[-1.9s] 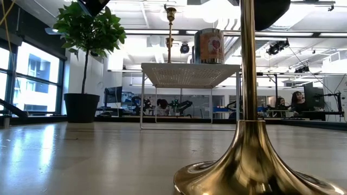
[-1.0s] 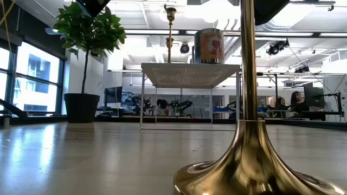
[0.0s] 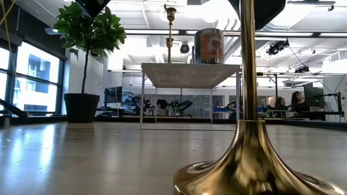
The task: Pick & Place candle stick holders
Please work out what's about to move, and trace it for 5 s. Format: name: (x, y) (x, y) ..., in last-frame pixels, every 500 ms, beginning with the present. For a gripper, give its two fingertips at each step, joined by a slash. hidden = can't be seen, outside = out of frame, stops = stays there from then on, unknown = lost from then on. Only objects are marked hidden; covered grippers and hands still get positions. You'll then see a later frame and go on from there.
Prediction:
brass candlestick holder: (252, 111) (252, 111) (252, 111) (249, 109) (239, 103) (208, 80) (153, 33) (110, 8) (107, 11) (115, 15) (122, 19)

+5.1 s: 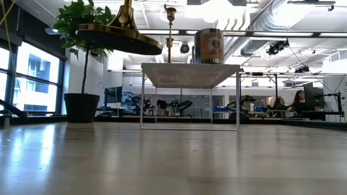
brass candlestick holder: (124, 19) hidden hidden hidden hidden (168, 20) (172, 32) (172, 34) stops
robot's left gripper: outside outside outside outside outside (172, 12)/(172, 12) (177, 29)/(177, 29) (177, 32)/(177, 32) stops

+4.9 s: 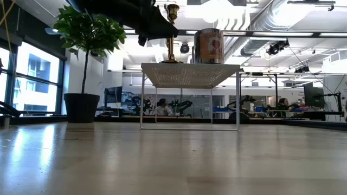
robot's left gripper: (176, 35)/(177, 32) (175, 36)/(178, 29) (173, 39)/(177, 30) (154, 37)/(157, 26) (130, 32)/(131, 19) (117, 2)/(116, 2) outside (85, 0)/outside (84, 32)/(84, 32) (87, 48)/(87, 48) (85, 42)/(85, 42)

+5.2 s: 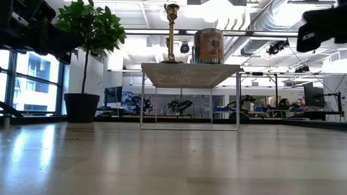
robot's right gripper: (306, 13)/(306, 13) (286, 28)/(286, 28) (282, 33)/(282, 33) (276, 38)/(276, 38) stops

